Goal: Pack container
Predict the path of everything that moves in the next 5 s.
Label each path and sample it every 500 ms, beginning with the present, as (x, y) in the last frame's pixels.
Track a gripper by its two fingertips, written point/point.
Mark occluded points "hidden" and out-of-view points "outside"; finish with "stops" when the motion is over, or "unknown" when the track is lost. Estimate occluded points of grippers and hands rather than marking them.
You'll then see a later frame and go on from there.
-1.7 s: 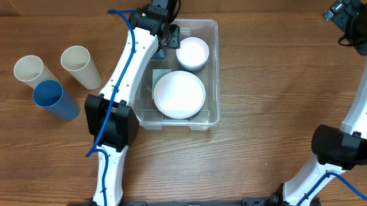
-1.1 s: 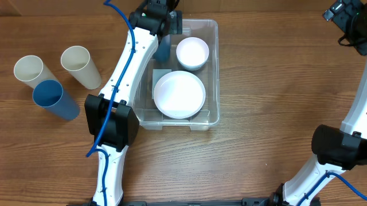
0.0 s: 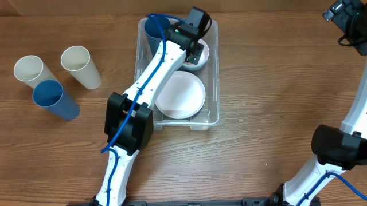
blue cup: (158, 39) (157, 38) (154, 36) stops
blue cup: (56, 100) (56, 100) (56, 100) (56, 100) (56, 100) hidden (56, 100) (56, 100) (58, 101) (78, 96) (98, 78)
robot's left gripper: (185, 50)/(185, 50) (170, 46)/(170, 46) (163, 45)/(163, 45) (158, 44)/(158, 44) (164, 38)/(187, 45) (89, 54)/(136, 56) (42, 107)/(77, 91) (57, 98)/(88, 87) (74, 92)/(74, 92) (94, 97)/(94, 97) (109, 78)/(109, 78)

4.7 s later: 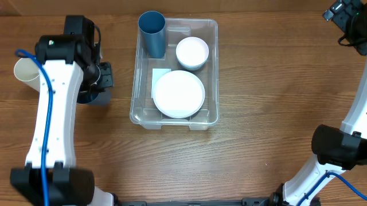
blue cup: (87, 93) (104, 70) (130, 23) (143, 20) (153, 28) stops
robot's left gripper: (102, 87)/(102, 87) (110, 70)/(110, 70) (135, 20)/(135, 20) (144, 13)/(144, 13) (153, 16)/(153, 16) (155, 15)/(155, 15) (147, 17)/(160, 18) (134, 27)/(152, 28) (72, 57)/(100, 51) (74, 57)/(100, 49) (93, 64)/(93, 64)

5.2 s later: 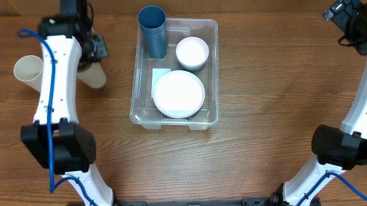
cream cup: (85, 68) (123, 45) (157, 50) (154, 58) stops
cream cup: (38, 76) (38, 76) (38, 76) (38, 76) (38, 76) (38, 76) (38, 76) (38, 76) (38, 76) (42, 81) (58, 53)
robot's left gripper: (96, 58)/(96, 58) (131, 34)/(131, 34) (169, 46)/(169, 46) (167, 55)/(167, 55) (167, 52)/(167, 52) (159, 56)/(167, 58) (152, 49)/(167, 52) (77, 39)/(115, 34) (27, 71)/(55, 52) (51, 69)/(51, 69) (58, 43)/(58, 43)

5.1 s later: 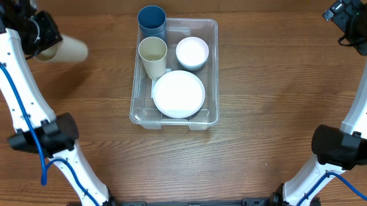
cream cup: (60, 49) (155, 35) (152, 42) (153, 51) stops
robot's left gripper: (62, 38)/(62, 38) (165, 36)/(165, 36) (161, 38)/(161, 38) (153, 38)/(165, 42) (114, 27)/(158, 36) (140, 38)/(182, 49) (108, 32)/(151, 47) (110, 93)/(145, 110) (117, 117)/(147, 132) stops
robot's right gripper: (332, 16)/(357, 41) (332, 17)/(357, 41) (332, 17)/(357, 41) (332, 17)/(357, 41) (332, 17)/(357, 41) (332, 17)/(357, 41) (332, 16)/(357, 40) (332, 17)/(357, 41) (332, 17)/(357, 41) (332, 17)/(357, 41) (323, 13)/(351, 36)

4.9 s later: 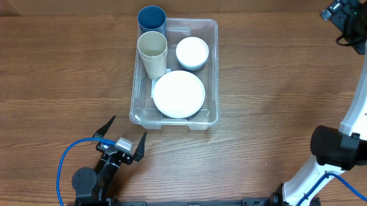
robot's left gripper: (115, 118)/(145, 132) (115, 118)/(145, 132) (115, 118)/(144, 132) (114, 118)/(144, 132) (114, 118)/(144, 132) (114, 118)/(144, 132) (114, 118)/(144, 132) (114, 118)/(144, 132) (79, 125)/(112, 120) (73, 129)/(105, 120) (74, 128)/(107, 120)
robot's right gripper: (329, 16)/(355, 39) (275, 53)/(310, 68) (299, 82)/(327, 89) (281, 107)/(304, 108) (265, 113)/(292, 115) (261, 115)/(290, 116) stops

